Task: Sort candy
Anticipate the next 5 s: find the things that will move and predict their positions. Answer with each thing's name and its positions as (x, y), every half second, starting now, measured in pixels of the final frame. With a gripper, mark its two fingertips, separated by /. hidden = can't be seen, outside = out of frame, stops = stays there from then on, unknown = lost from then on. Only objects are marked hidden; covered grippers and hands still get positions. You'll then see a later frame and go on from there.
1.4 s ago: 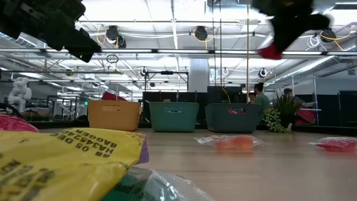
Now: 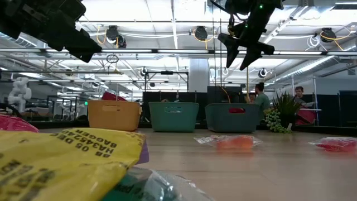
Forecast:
red candy in clear wrapper: (337, 145) (337, 145) (337, 145) (331, 129) (322, 104) (266, 51) (199, 51) (168, 69) (167, 79) (166, 88) hidden
robot's right gripper: (227, 68)/(239, 70) (241, 61)/(249, 65) (319, 67)/(304, 81) outside/(327, 132) (351, 148)/(346, 147) (271, 54)/(271, 54) (180, 45)/(180, 45) (169, 76)/(170, 76) (168, 77)/(174, 78) stops

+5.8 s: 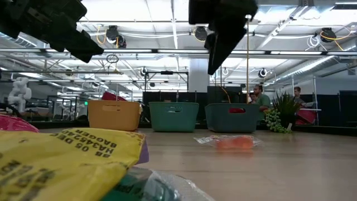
orange candy in clear wrapper: (231, 142) (223, 112) (215, 82) (206, 52) (182, 56) hidden hidden hidden hidden hidden hidden
robot's left gripper: (102, 51)/(96, 47) (102, 51)/(96, 47) (102, 51)/(96, 47) (102, 51)/(96, 47) (102, 51)/(96, 47) (102, 51)/(96, 47) (104, 53)/(99, 49) (104, 53)/(99, 49) (104, 53)/(99, 49) (107, 53)/(104, 47) (104, 62)/(101, 55)
robot's right gripper: (214, 69)/(210, 75) (223, 108)/(213, 112) (234, 159)/(231, 157) (202, 61)/(202, 61) (175, 53)/(175, 53) (170, 76)/(176, 80) (168, 76)/(178, 80) (185, 74)/(196, 79) (233, 34)/(242, 40) (262, 2)/(273, 13) (269, 4)/(281, 15)

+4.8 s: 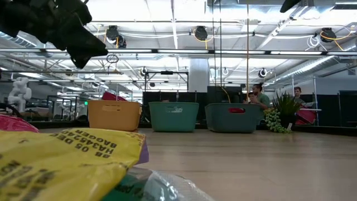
pink candy in clear wrapper: hidden hidden hidden hidden hidden hidden hidden (75, 97) (141, 84) (172, 81) (180, 96)
robot's left gripper: (107, 53)/(104, 47) (104, 65)/(100, 53) (85, 54)/(77, 43) (56, 57)/(40, 46) (16, 98)/outside outside outside (50, 102)/(49, 102) (160, 75)/(160, 75) (175, 77)/(176, 77) (180, 74)/(181, 73)
robot's right gripper: (269, 1)/(281, 13) (268, 7)/(282, 19) (298, 18)/(318, 34) outside outside outside outside outside outside (322, 80)/(339, 105) (291, 81)/(310, 104)

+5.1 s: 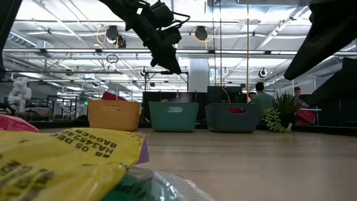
robot's left gripper: (180, 74)/(180, 73) (181, 73)/(182, 72) (178, 50)/(178, 49) outside outside outside outside outside outside (81, 57)/(81, 57) (166, 71)/(166, 70)
robot's right gripper: (288, 80)/(308, 103) (282, 78)/(302, 102) (281, 75)/(301, 100) (295, 54)/(307, 88) (344, 45)/(341, 87) outside outside outside outside outside/(349, 75) (296, 45)/(302, 84)

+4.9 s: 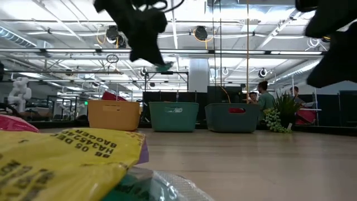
yellow candy packet: hidden hidden hidden hidden hidden hidden hidden hidden (350, 54) (177, 36) (116, 79)
robot's left gripper: (162, 67)/(163, 67) (167, 86)/(169, 83) (172, 71)/(174, 67) (165, 50)/(166, 42) (113, 22)/(111, 4) outside outside outside (40, 9)/outside (77, 28)/(70, 16) (76, 13)/(70, 2)
robot's right gripper: (313, 39)/(314, 82) (258, 57)/(272, 90) (264, 73)/(280, 102) (341, 56)/(350, 71) outside outside outside outside outside (179, 37)/(179, 37) (119, 75)/(119, 75)

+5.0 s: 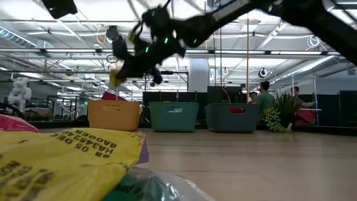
yellow and red candy packet: hidden hidden hidden hidden hidden hidden hidden hidden hidden (307, 49) (201, 58)
robot's left gripper: (76, 13)/(70, 2) (72, 12)/(65, 0) (76, 14)/(70, 3) (85, 18)/(81, 8) (97, 18)/(94, 7) (97, 26)/(94, 14) (98, 26)/(95, 13) (94, 24)/(91, 10) (92, 24)/(88, 9) (87, 31)/(81, 19) (92, 51)/(87, 44)
robot's right gripper: (119, 75)/(119, 75) (111, 86)/(119, 91) (125, 78)/(136, 84) (196, 40)/(203, 47) (331, 18)/(337, 32) outside outside outside outside outside (183, 56)/(183, 56)

